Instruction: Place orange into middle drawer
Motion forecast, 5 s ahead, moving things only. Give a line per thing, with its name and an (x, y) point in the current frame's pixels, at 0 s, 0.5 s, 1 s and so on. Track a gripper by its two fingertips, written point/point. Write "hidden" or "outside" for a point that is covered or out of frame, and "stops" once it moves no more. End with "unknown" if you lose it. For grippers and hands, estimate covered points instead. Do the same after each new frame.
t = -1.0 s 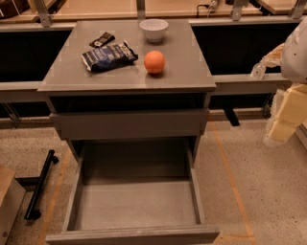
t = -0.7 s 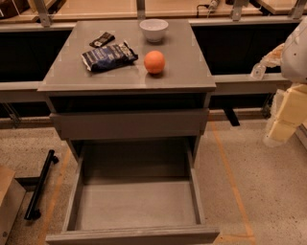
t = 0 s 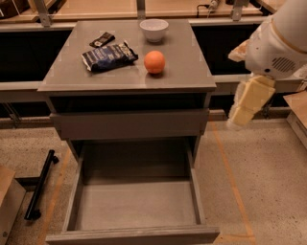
robot gripper: (233, 127)/(232, 113) (215, 116)/(213, 103) (206, 113)/(205, 100) (184, 102)/(184, 91) (173, 93)/(174, 83) (165, 86)/(167, 77) (157, 83)/(159, 73) (149, 77)/(152, 68) (141, 72)/(144, 63) (142, 71)/(146, 61) (150, 69)/(152, 59)

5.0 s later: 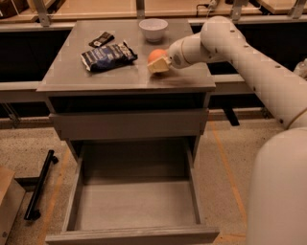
orange: (158, 61) (165, 77) (172, 94) (178, 111) (183, 129) (179, 137) (172, 149) (162, 164) (153, 178) (150, 184) (147, 190)
robot gripper: (150, 69)/(152, 59) (157, 89)/(159, 76) (164, 108)/(166, 93) (171, 126)/(172, 110) (176, 144)/(177, 128) (171, 151)/(173, 136) (164, 162)/(165, 148) (155, 175)/(157, 163) (146, 189)/(148, 177) (143, 194)/(145, 183) (141, 199)/(142, 189)

